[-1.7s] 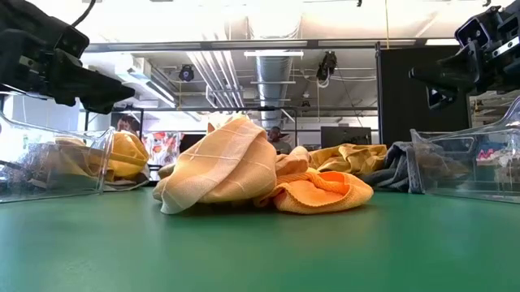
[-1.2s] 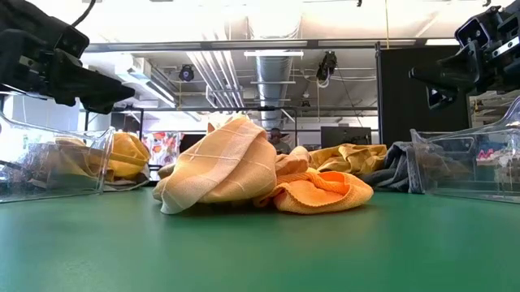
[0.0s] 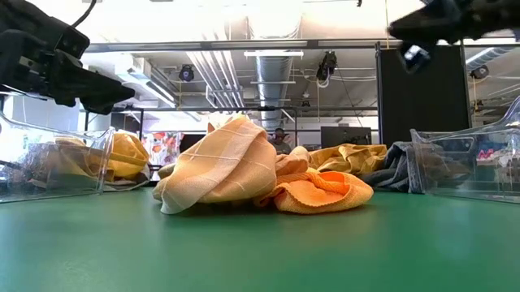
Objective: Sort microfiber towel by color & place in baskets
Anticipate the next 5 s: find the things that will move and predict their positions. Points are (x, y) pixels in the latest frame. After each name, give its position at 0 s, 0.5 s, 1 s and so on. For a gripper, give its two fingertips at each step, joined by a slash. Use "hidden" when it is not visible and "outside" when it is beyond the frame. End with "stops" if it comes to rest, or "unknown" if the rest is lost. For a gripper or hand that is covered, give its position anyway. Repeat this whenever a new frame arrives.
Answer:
orange microfiber towel: (313, 191) (313, 191) (314, 192) (338, 180) (355, 97) (416, 42) (459, 107) (467, 36) (475, 87) (482, 138) (479, 154)
peach checkered towel: (227, 165) (227, 165) (228, 165) (247, 163) (284, 166) (301, 168) stops
robot's left gripper: (132, 92)/(120, 86) (132, 92)/(120, 86) (133, 92)/(120, 86) (136, 87)/(126, 81) (141, 69)/(134, 53) (137, 28)/(127, 8) outside outside outside outside outside
robot's right gripper: (381, 41)/(381, 42) (310, 109)/(311, 123) (331, 183)/(330, 184) (339, 194)/(338, 192) (370, 52)/(370, 52) (435, 1)/(435, 2) (491, 44)/(491, 45) outside outside (518, 90)/(517, 90) (474, 115)/(474, 115)

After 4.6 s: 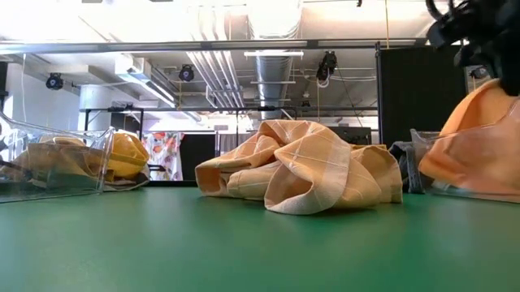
orange microfiber towel: (483, 148) (478, 155) (476, 155) stops
peach checkered towel: (301, 168) (301, 168) (301, 168) (301, 168) (301, 168) (301, 168) (302, 170) (303, 172) (304, 174) (295, 145) (286, 115)
robot's left gripper: outside outside outside outside outside outside (214, 56)/(213, 41) (258, 118)/(263, 111) (286, 174)/(293, 173) (291, 191)/(291, 191) (265, 44)/(265, 43)
robot's right gripper: (509, 95)/(509, 95) (481, 124)/(481, 124) (474, 139)/(496, 136) (458, 107)/(486, 102) (483, 114)/(504, 109) (460, 112)/(476, 116) (441, 108)/(452, 111) (415, 78)/(412, 91) (437, 54)/(431, 76) (424, 31)/(405, 54) outside/(332, 27)

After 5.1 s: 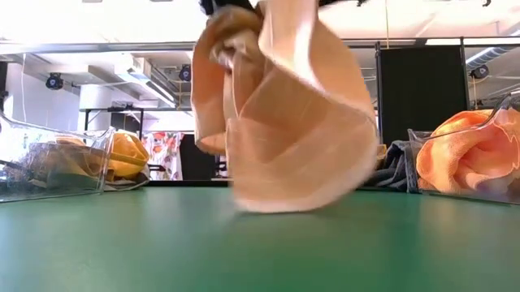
orange microfiber towel: (473, 153) (473, 153) (473, 153) (473, 153) (473, 156) (474, 167) (476, 172) stops
peach checkered towel: (284, 109) (316, 76) (348, 43) (380, 10) (459, 33) (465, 82) (490, 113) (492, 118) (494, 122) (495, 129) (496, 136)
robot's left gripper: (261, 20)/(261, 19) outside outside outside outside outside outside outside outside outside outside
robot's right gripper: outside/(312, 8) outside outside outside outside (483, 75)/(483, 75) outside outside (487, 49)/(512, 57) outside outside

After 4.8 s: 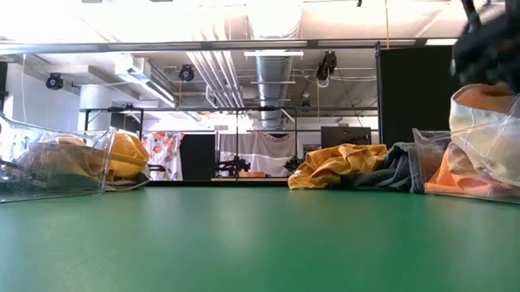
orange microfiber towel: (478, 174) (476, 174) (475, 173) (483, 173) (486, 174) (481, 175) (485, 175) (490, 175) (479, 175) stops
peach checkered towel: (496, 134) (496, 139) (497, 144) (505, 137) (506, 133) (496, 140) (500, 140) (505, 138) (495, 138) stops
mustard yellow towel: (339, 166) (339, 166) (339, 166) (339, 166) (339, 166) (339, 166) (339, 166) (339, 166) (339, 166) (334, 170) (345, 102)
clear plastic basket: (482, 160) (481, 160) (480, 160) (489, 159) (492, 159) (488, 160) (493, 160) (499, 160) (487, 160) stops
robot's right gripper: outside (508, 37)/outside outside outside outside outside outside (434, 72)/(478, 80) (350, 138)/(373, 140) (340, 168)/(349, 166) (318, 58)/(318, 58)

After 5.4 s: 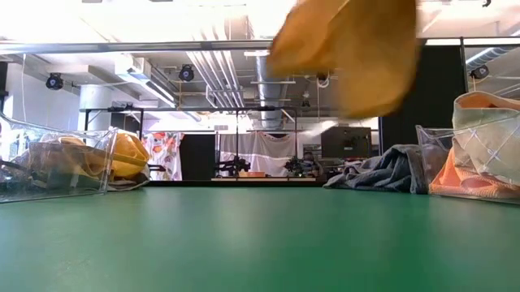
orange microfiber towel: (479, 175) (479, 175) (479, 175) (479, 175) (479, 176) (477, 176) (453, 177) (453, 177) (459, 178) stops
peach checkered towel: (495, 138) (495, 138) (495, 138) (495, 139) (495, 142) (490, 146) (474, 140) (474, 140) (482, 140) stops
mustard yellow towel: (353, 47) (408, 54) (463, 61) (496, 71) (498, 87) (494, 100) (476, 89) (476, 90) (486, 99) (492, 105) (486, 99)
clear plastic basket: (487, 160) (487, 160) (487, 160) (487, 160) (487, 160) (485, 160) (463, 160) (463, 160) (470, 160) stops
robot's right gripper: outside outside outside outside outside outside outside outside outside/(489, 157) outside outside

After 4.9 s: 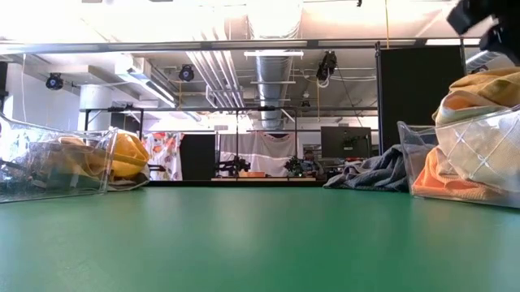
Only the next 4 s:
orange microfiber towel: (461, 178) (461, 178) (464, 179) (470, 179) (479, 179) (487, 179) (491, 178) (481, 179) (475, 179)
peach checkered towel: (483, 143) (483, 143) (490, 142) (495, 143) (498, 145) (501, 146) (502, 147) (496, 154) (491, 153)
mustard yellow towel: (486, 99) (486, 99) (497, 114) (504, 120) (508, 120) (512, 120) (513, 120) (508, 126) (504, 125)
clear plastic basket: (474, 161) (474, 161) (476, 161) (482, 161) (490, 161) (499, 161) (502, 161) (492, 161) (486, 161)
robot's right gripper: outside outside outside/(509, 163) outside (484, 132)/(510, 140) (495, 169)/outside (497, 90)/outside (463, 162)/outside (462, 123)/(507, 122)

